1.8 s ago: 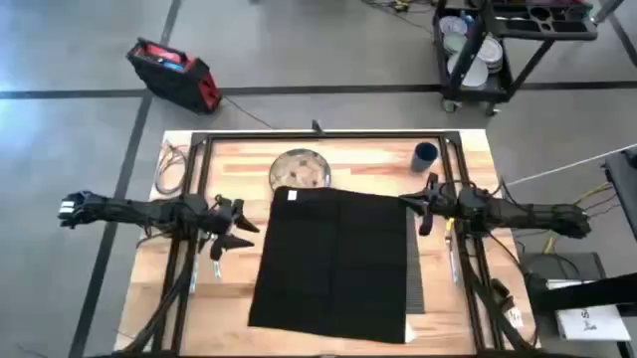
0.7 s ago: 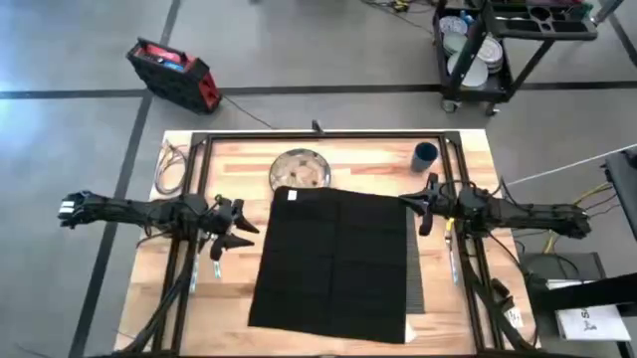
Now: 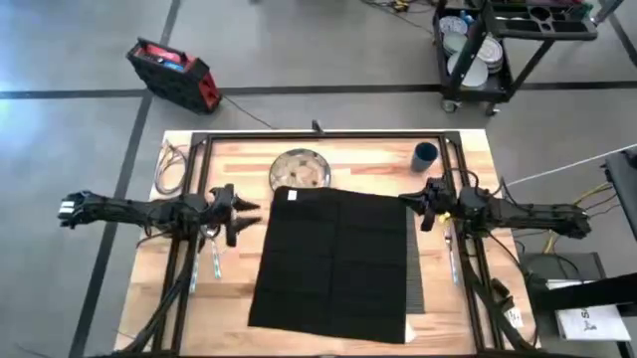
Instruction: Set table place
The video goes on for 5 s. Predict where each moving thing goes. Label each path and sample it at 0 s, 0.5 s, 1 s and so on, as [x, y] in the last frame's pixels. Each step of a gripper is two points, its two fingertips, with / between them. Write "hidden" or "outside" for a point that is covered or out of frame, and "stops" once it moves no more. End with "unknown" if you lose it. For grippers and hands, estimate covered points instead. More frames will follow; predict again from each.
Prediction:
left gripper: [262, 219]/[261, 207] [261, 207]/[258, 197] [248, 186]/[245, 183] [246, 190]/[247, 178] [235, 171]/[236, 151] [226, 150]/[226, 127] [227, 140]/[227, 121] [240, 139]/[238, 128] [251, 146]/[250, 138] [263, 171]/[262, 160] [267, 189]/[267, 177]
right gripper: [398, 198]/[398, 195] [401, 190]/[401, 187] [408, 183]/[408, 181] [417, 157]/[417, 155] [413, 137]/[413, 134] [408, 126]/[408, 123] [405, 124]/[405, 121] [403, 129]/[403, 126] [400, 146]/[400, 143] [398, 171]/[397, 163] [395, 190]/[394, 180]

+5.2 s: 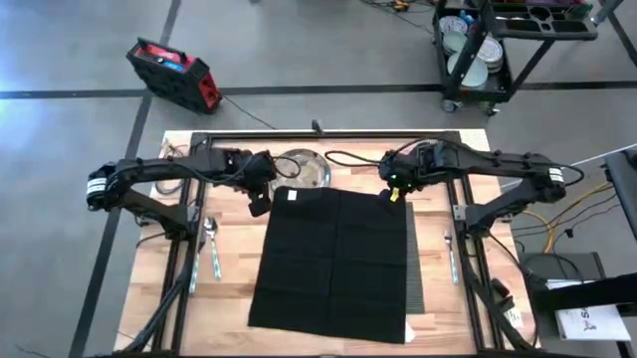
black cloth napkin: [333, 264] [333, 264] [333, 264] [333, 264] [333, 264] [333, 263] [330, 258] [332, 250] [336, 236] [332, 209] [331, 205]
left gripper: [268, 195]/[269, 183] [277, 202]/[278, 190] [280, 198]/[281, 189] [279, 193]/[284, 187] [279, 195]/[285, 189] [282, 192]/[285, 189] [282, 181]/[285, 178] [300, 170]/[303, 168] [318, 149]/[321, 148] [320, 126]/[323, 124] [316, 122]/[325, 119]
right gripper: [394, 197]/[393, 186] [396, 207]/[395, 196] [400, 205]/[400, 198] [401, 203]/[401, 200] [401, 203]/[401, 200] [401, 203]/[401, 200] [402, 201]/[402, 198] [404, 198]/[404, 195] [407, 192]/[407, 189] [410, 184]/[410, 181] [408, 185]/[408, 177]

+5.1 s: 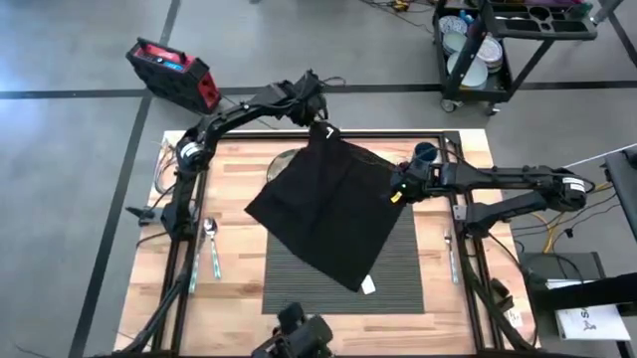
black cloth napkin: [331, 206] [331, 206] [331, 206] [331, 206] [331, 206] [331, 207] [332, 209] [336, 212] [329, 216] [316, 233] [313, 241]
left gripper: [315, 122]/[325, 118] [326, 183]/[331, 172] [307, 238]/[314, 226] [306, 256]/[313, 245] [306, 257]/[313, 246] [306, 259]/[313, 248] [302, 258]/[309, 247] [281, 249]/[288, 238] [245, 247]/[252, 238] [222, 266]/[231, 257] [218, 271]/[227, 263]
right gripper: [408, 186]/[408, 177] [392, 230]/[388, 220] [382, 265]/[376, 255] [370, 285]/[364, 275] [366, 285]/[362, 278] [362, 285]/[359, 280] [356, 285]/[354, 282] [343, 285]/[341, 282] [304, 288]/[302, 285] [269, 301]/[267, 298] [263, 294]/[261, 289]

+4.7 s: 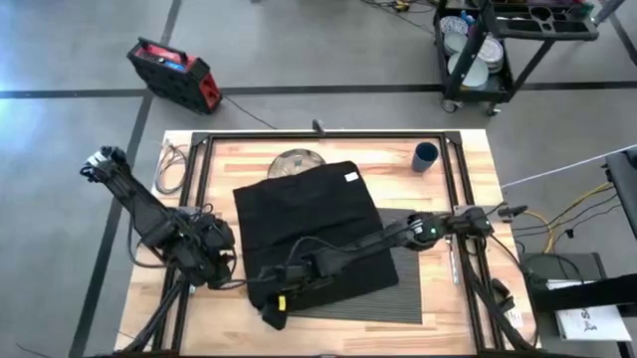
left gripper: [217, 271]/[226, 263] [218, 271]/[227, 263] [219, 271]/[228, 263] [223, 268]/[232, 259] [241, 249]/[249, 240] [257, 241]/[264, 232] [268, 238]/[275, 228] [269, 239]/[276, 229] [270, 236]/[276, 226] stops
right gripper: [259, 306]/[257, 302] [267, 286]/[264, 280] [274, 265]/[272, 257] [287, 237]/[284, 227] [321, 178]/[322, 168] [337, 167]/[341, 165] [347, 163]/[354, 168] [348, 166]/[354, 170] [352, 163]/[358, 168] [351, 161]/[360, 166] [349, 166]/[356, 171]

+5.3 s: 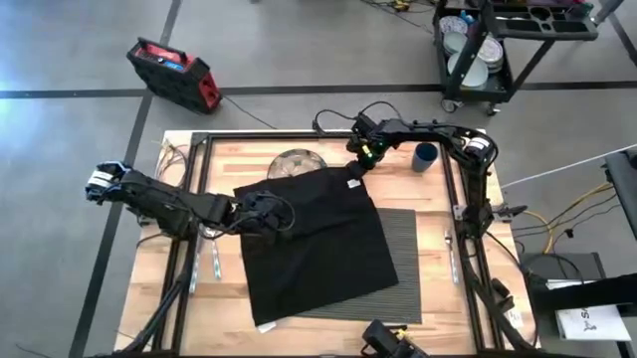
black cloth napkin: [313, 242] [321, 234] stops
left gripper: [272, 232]/[278, 222] [272, 232]/[278, 222] [272, 232]/[278, 222] [272, 232]/[278, 222] [271, 209]/[275, 198] [271, 186]/[273, 175] [265, 178]/[269, 169] [259, 170]/[266, 163] stops
right gripper: [350, 170]/[353, 172] [366, 164]/[369, 166] [372, 163]/[375, 165] [379, 160]/[386, 166] [385, 188]/[388, 186] [391, 216]/[390, 206] [392, 212]/[392, 202] [393, 207]/[393, 197] [394, 203]/[394, 193] stops

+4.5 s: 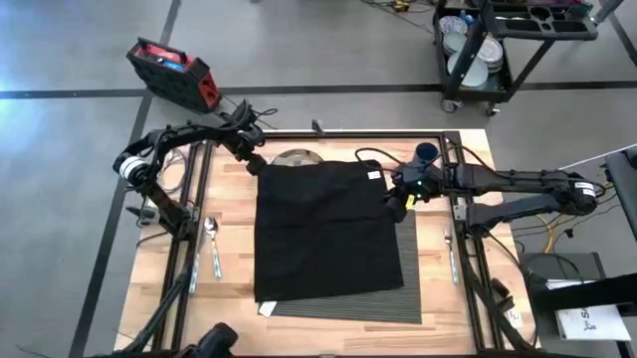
left gripper: [253, 168]/[263, 161] [255, 169]/[262, 164] [258, 169]/[262, 166] [262, 162]/[265, 159] [266, 152]/[269, 149] [264, 152]/[270, 148] [263, 151]/[271, 146] [262, 151]/[272, 144] [260, 153]/[270, 146] [258, 157]/[268, 150] [254, 169]/[264, 162]

